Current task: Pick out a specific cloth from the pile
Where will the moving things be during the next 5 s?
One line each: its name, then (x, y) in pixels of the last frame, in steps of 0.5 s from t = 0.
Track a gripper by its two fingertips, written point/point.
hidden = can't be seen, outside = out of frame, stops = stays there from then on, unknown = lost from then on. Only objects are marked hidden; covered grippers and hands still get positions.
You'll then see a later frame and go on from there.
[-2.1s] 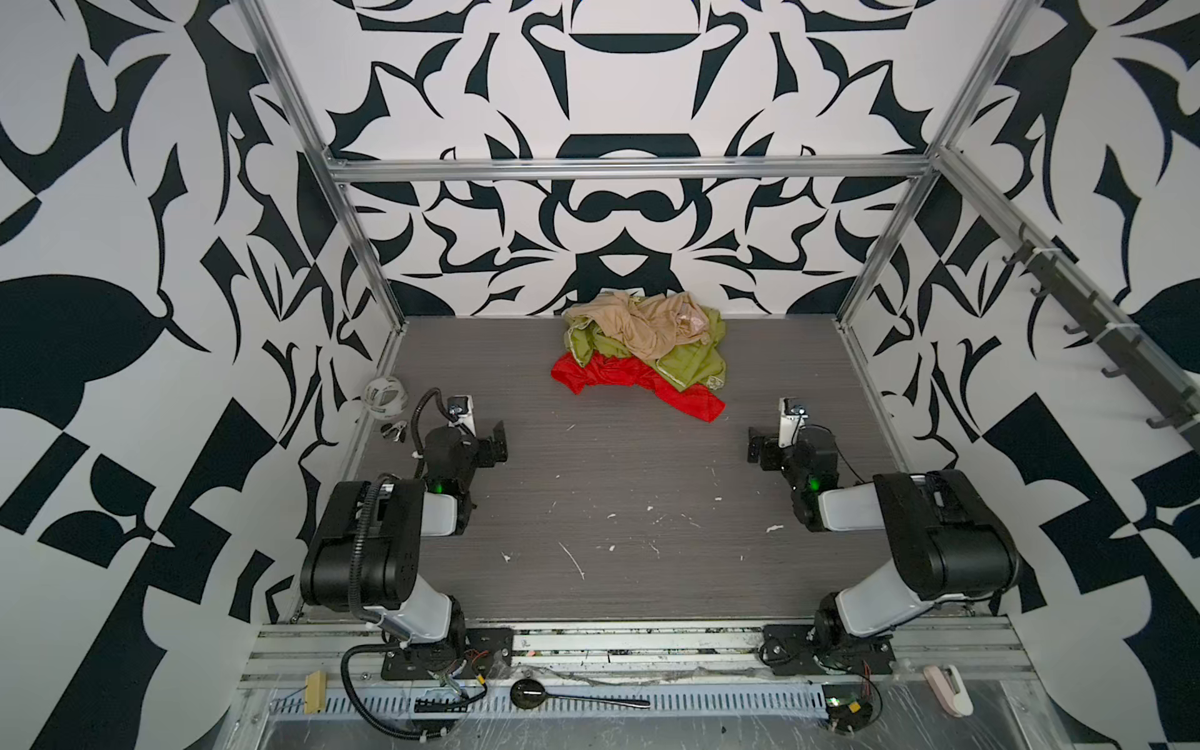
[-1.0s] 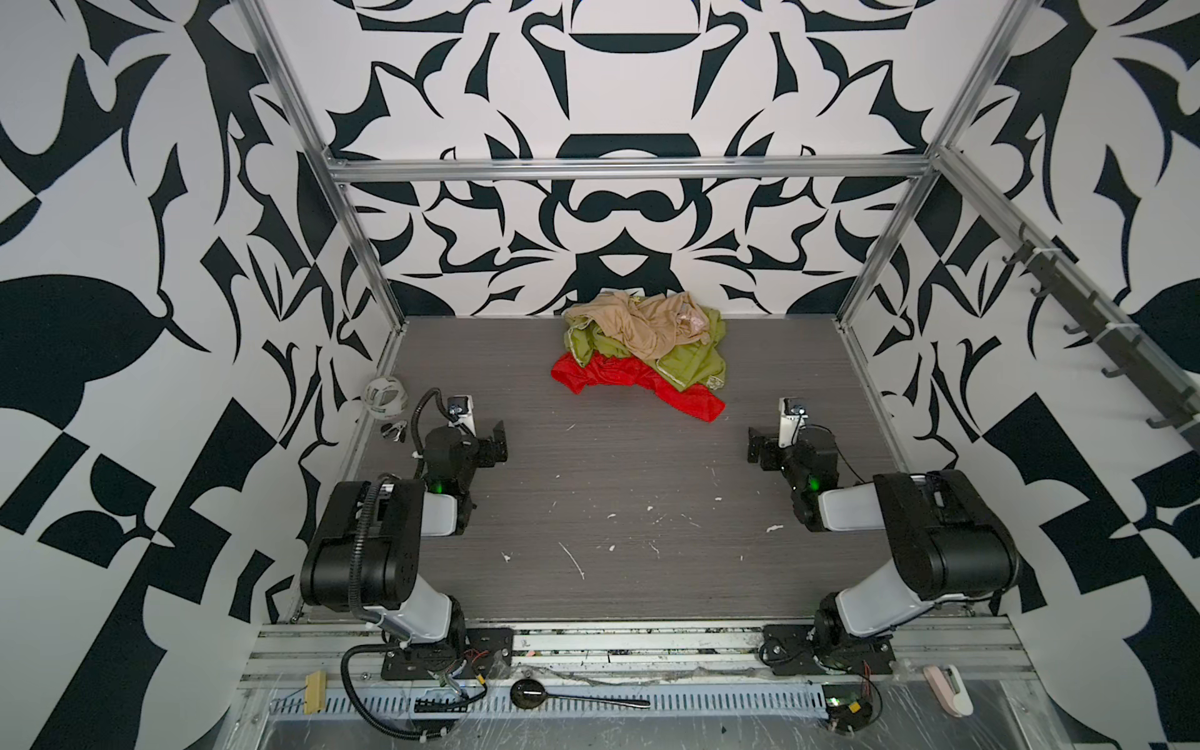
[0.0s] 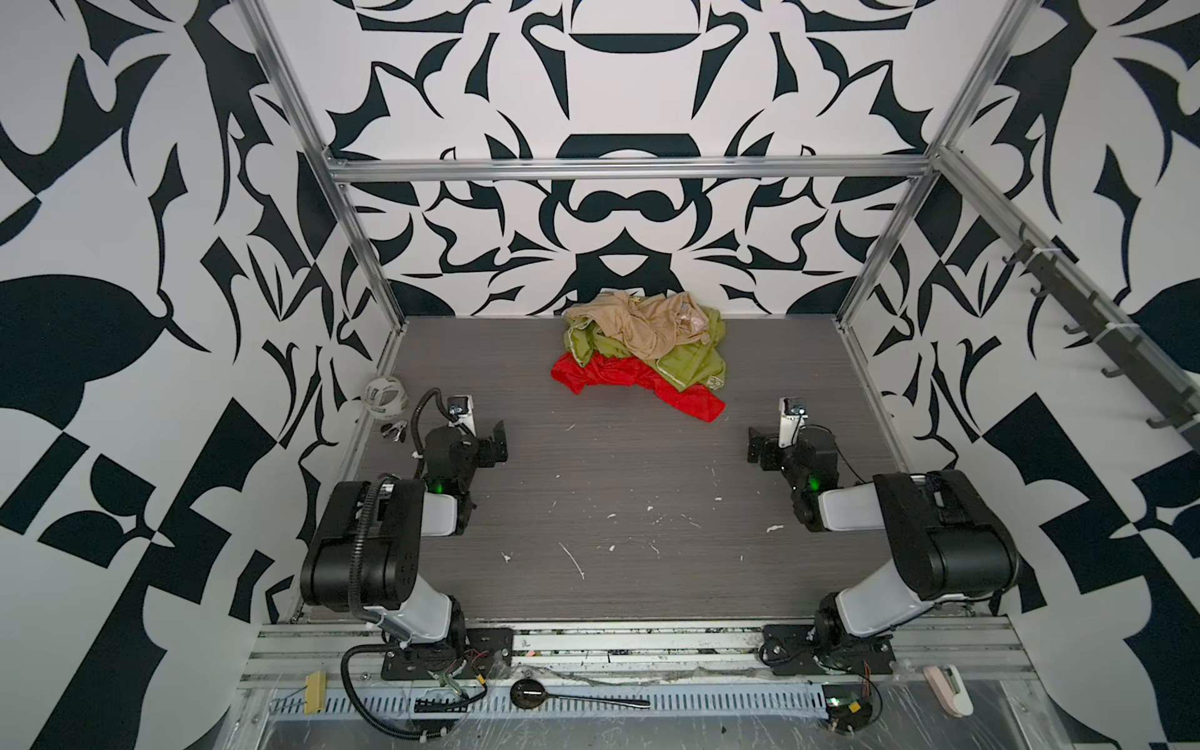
left gripper: (501, 422)/(499, 433) (501, 422)/(499, 433) (501, 417)/(498, 428) (503, 395)/(495, 405) (508, 365)/(490, 365) (532, 369)/(511, 363) (548, 374)/(527, 365) (555, 370)/(534, 361) (561, 367)/(541, 358) (560, 364)/(546, 359) (559, 367)/(554, 363)
right gripper: (750, 427)/(752, 439) (750, 427)/(752, 439) (751, 427)/(753, 438) (757, 419)/(758, 433) (754, 400)/(754, 415) (718, 398)/(718, 414) (694, 402)/(695, 419) (689, 397)/(691, 415) stops

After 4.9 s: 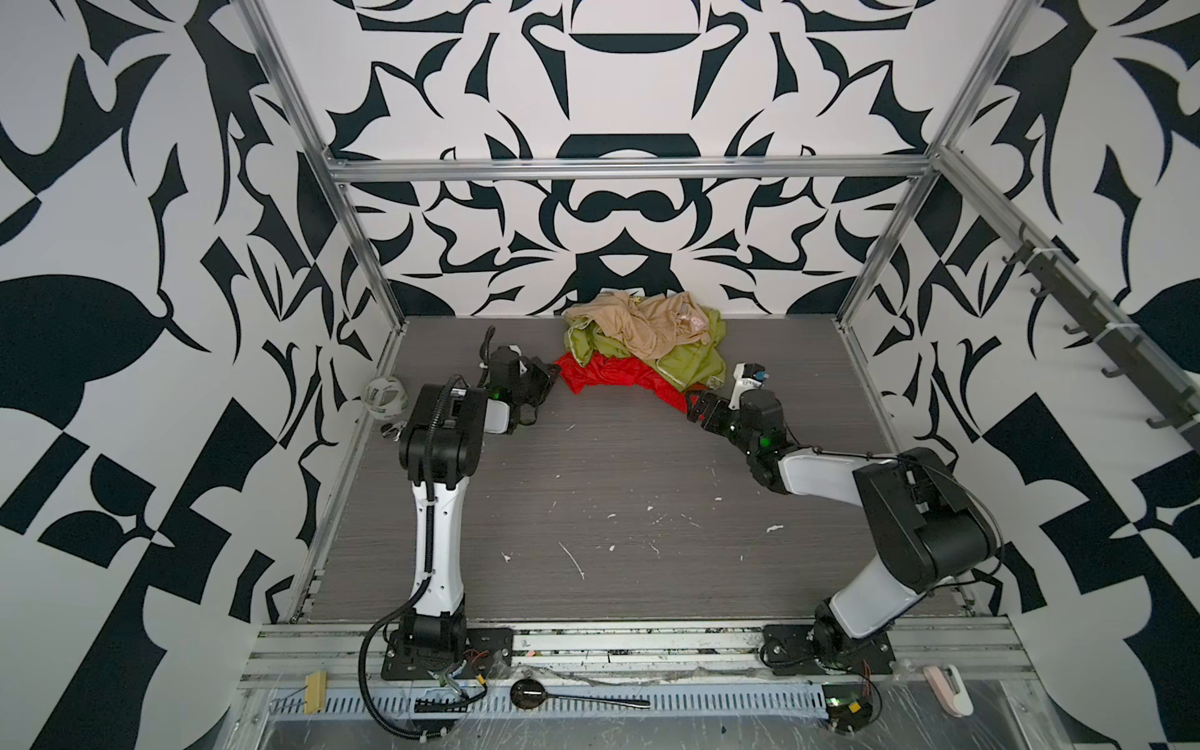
red cloth: (637, 379) (636, 377) (630, 372) (622, 367) (611, 362) (611, 358) (611, 360) (613, 358) (615, 356) (612, 360) (606, 370)
left gripper: (559, 367)/(553, 364) (561, 357)/(558, 353) (569, 336)/(565, 333) (579, 317)/(575, 313) (591, 302)/(587, 298) (591, 294)/(587, 291) (594, 300)/(591, 296) (596, 294)/(593, 290) (598, 288)/(595, 284) (602, 276)/(598, 272) (604, 270)/(600, 267)
right gripper: (686, 394)/(690, 411) (687, 392)/(691, 409) (689, 387)/(693, 405) (691, 384)/(695, 403) (694, 384)/(698, 403) (694, 382)/(698, 403) (690, 384)/(694, 403) (689, 382)/(693, 402) (688, 381)/(692, 401) (682, 389)/(688, 411) (655, 415)/(670, 438)

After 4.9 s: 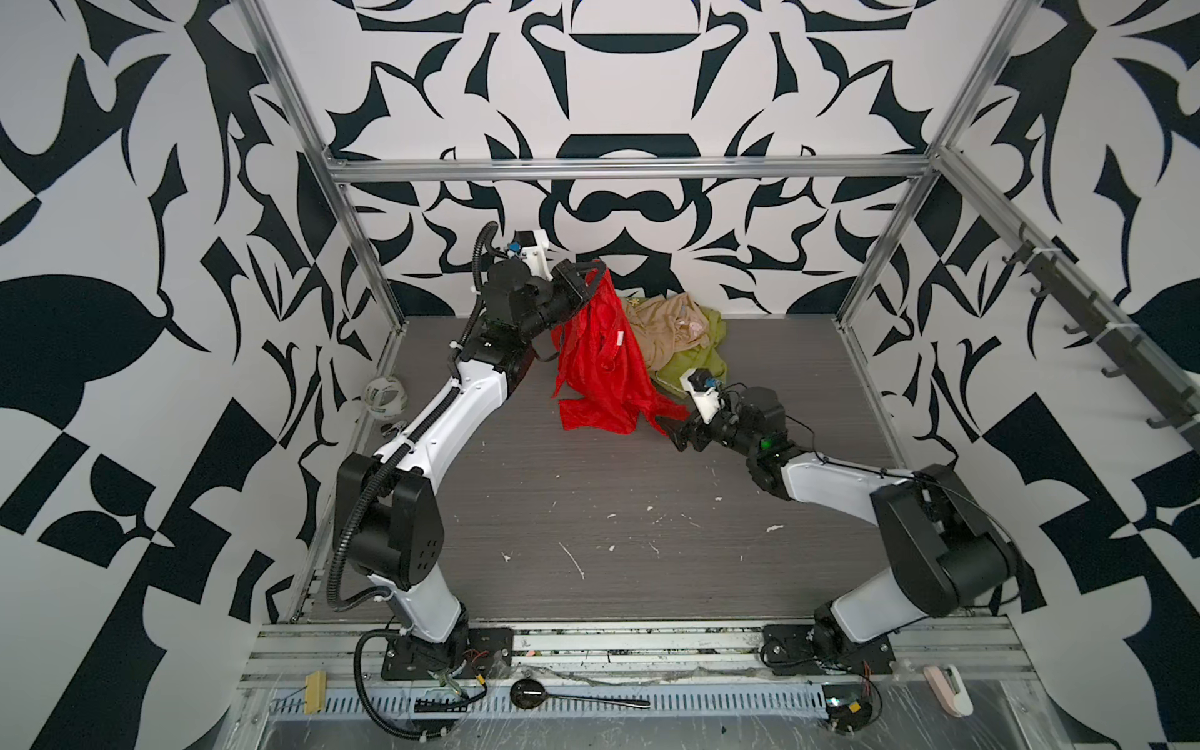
red cloth: (606, 369) (607, 371) (608, 371) (609, 372) (611, 375) (613, 378) (613, 373) (618, 368) (627, 363) (633, 360) (646, 382)
left gripper: (604, 270)/(600, 266) (605, 271)/(601, 268) (607, 273)/(603, 269) (607, 275)/(604, 272) (607, 279)/(604, 276) (609, 285)/(605, 281) (605, 280)/(601, 276) (599, 273)/(595, 269) (592, 267)/(588, 263) (584, 260)/(579, 256) (583, 280)/(577, 276)
right gripper: (658, 416)/(673, 441) (642, 408)/(660, 430) (630, 401)/(646, 419) (627, 397)/(638, 407) (636, 390)/(639, 396) (642, 387)/(646, 392) (653, 377)/(657, 382) (666, 362)/(670, 368) (682, 349)/(686, 354) (709, 342)/(712, 348) (747, 364)/(751, 370)

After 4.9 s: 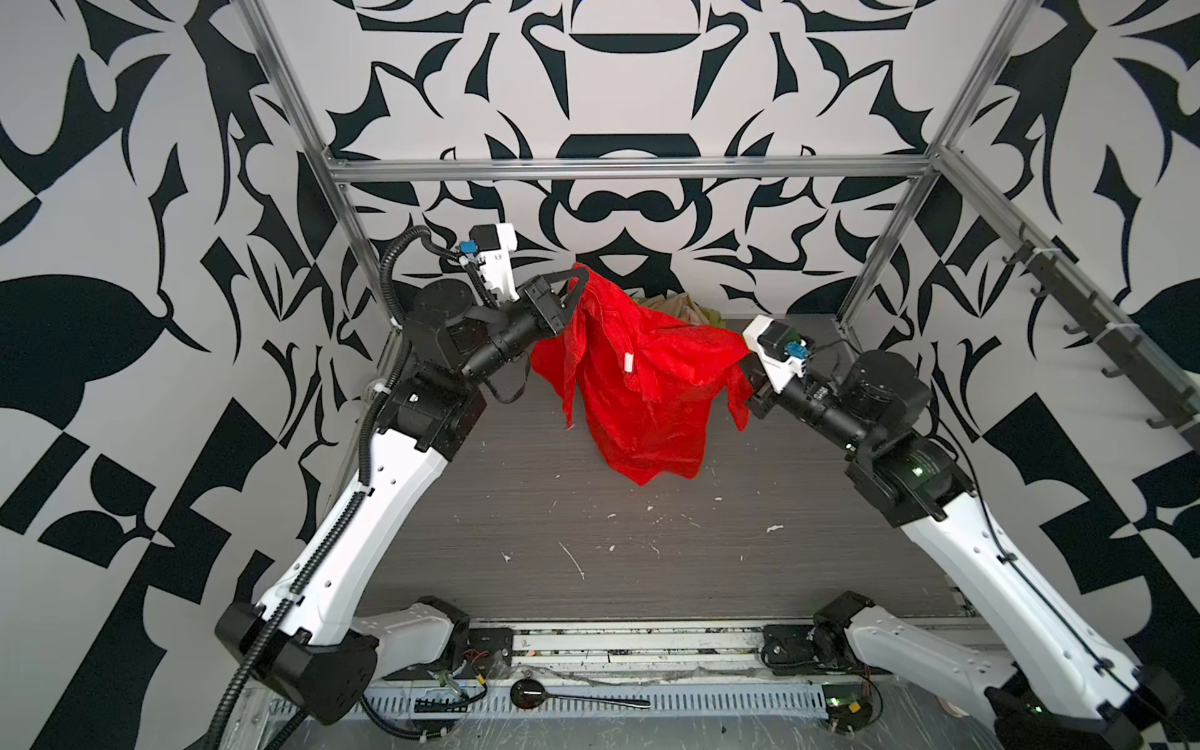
red cloth: (643, 375) (658, 411) (660, 447) (661, 489) (655, 505) (654, 518) (651, 524) (648, 525) stops
left gripper: (585, 274)/(579, 270) (572, 306)/(567, 302) (556, 362)/(551, 358) (551, 417)/(547, 413) (548, 451)/(545, 447) (544, 483)/(541, 480) (547, 513)/(543, 510) (549, 525)/(545, 521) (546, 534)/(542, 529) (545, 534)/(534, 523) (538, 497)/(525, 492)
right gripper: (741, 356)/(744, 362) (772, 394)/(775, 399) (777, 425)/(780, 431) (751, 468)/(755, 473) (742, 481)/(746, 486) (739, 495)/(743, 500) (734, 507)/(736, 512) (720, 499)/(722, 505) (702, 499)/(704, 506) (689, 502)/(698, 516) (696, 488)/(708, 499)

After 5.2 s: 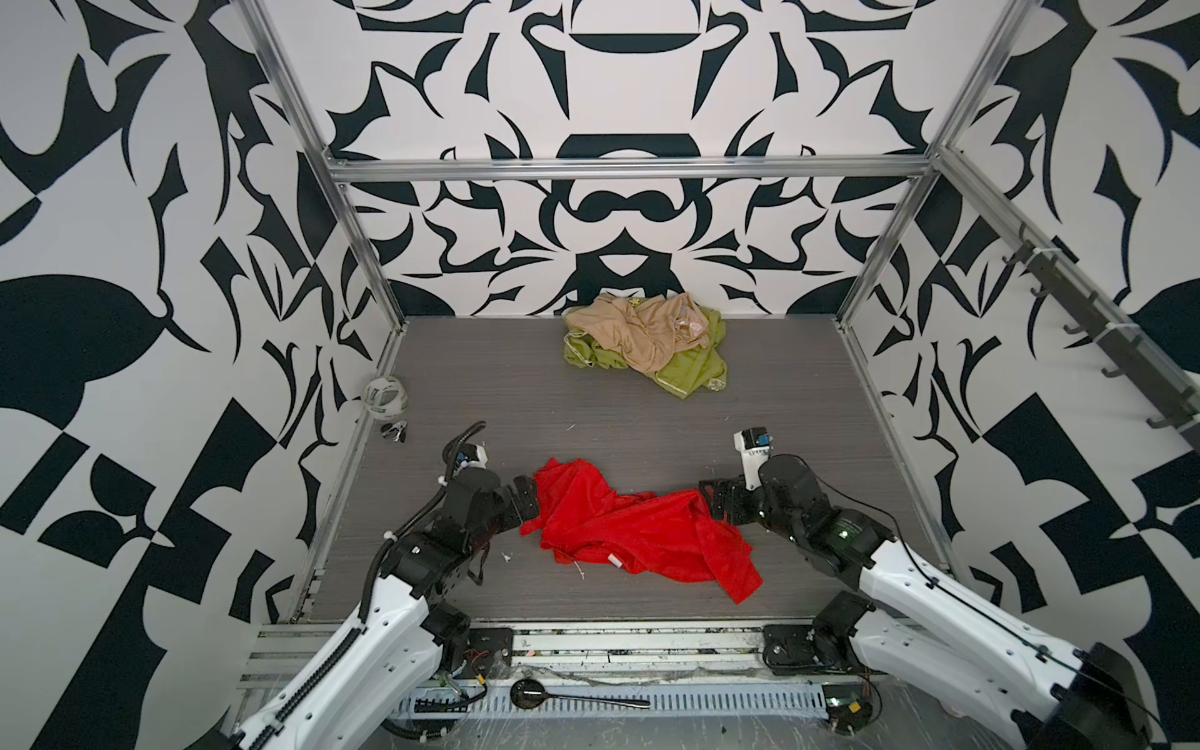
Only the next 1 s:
left gripper: (534, 480)/(521, 478) (514, 448)/(506, 452) (508, 424)/(506, 435)
right gripper: (699, 482)/(713, 491) (735, 467)/(741, 476) (752, 429)/(750, 441)

